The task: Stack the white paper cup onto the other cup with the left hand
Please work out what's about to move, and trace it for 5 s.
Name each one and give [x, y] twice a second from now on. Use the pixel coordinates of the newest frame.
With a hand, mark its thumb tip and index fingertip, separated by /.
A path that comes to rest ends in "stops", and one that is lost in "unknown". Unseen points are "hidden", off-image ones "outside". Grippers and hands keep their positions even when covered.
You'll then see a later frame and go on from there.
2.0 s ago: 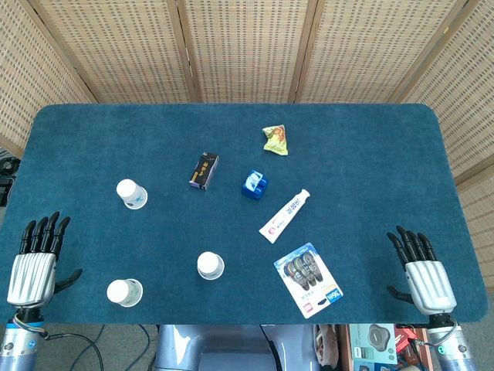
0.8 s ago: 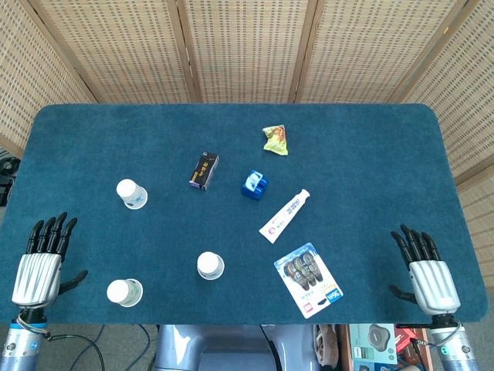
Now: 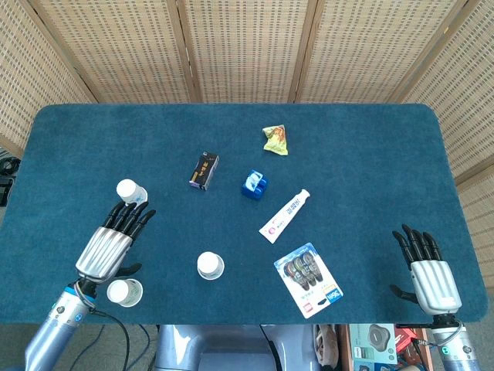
white paper cup with blue print: [210, 266] [210, 266] [210, 266] [210, 266] [210, 267] [205, 259] [173, 238] [153, 221] [146, 216] [144, 215] [142, 214]
left robot hand: [141, 264]/[155, 211] [170, 266]/[194, 218] [191, 273]/[219, 230] [197, 276]/[221, 240] [199, 276]/[218, 246] [194, 268]/[212, 237] [163, 249]/[175, 216] [144, 233]/[151, 199] [138, 227]/[144, 194] [138, 225]/[142, 189] [141, 225]/[141, 180]
right robot hand: [391, 285]/[393, 231] [394, 284]/[397, 230] [397, 283]/[402, 228] stops

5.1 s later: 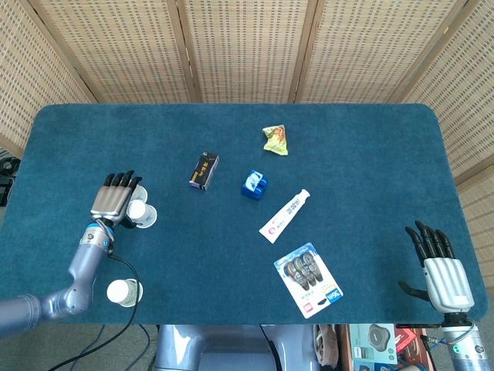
white paper cup with green print: [125, 292] [125, 292] [125, 292] [125, 292] [125, 292] [125, 292] [124, 291] [121, 268] [118, 231] [117, 199] [121, 192]
left robot hand: [141, 225]/[141, 179] [140, 235]/[151, 185] [127, 264]/[146, 216] [112, 288]/[132, 244] [105, 307]/[128, 264] [112, 308]/[132, 271] [115, 307]/[130, 278] [114, 282]/[125, 255] [112, 245]/[119, 217] [113, 212]/[116, 184] [117, 203]/[118, 177]

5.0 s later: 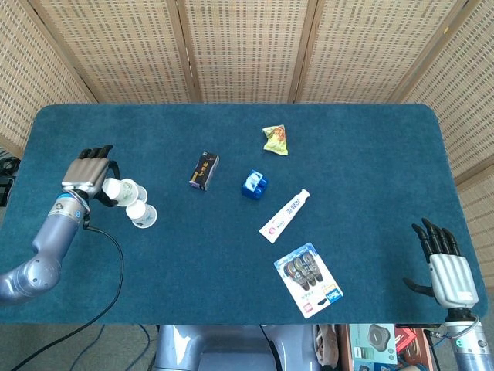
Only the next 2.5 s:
left robot hand: [117, 203]/[118, 177] [123, 202]/[123, 177] [127, 201]/[130, 161] [125, 209]/[129, 154] [113, 238]/[114, 180] [105, 264]/[97, 211]

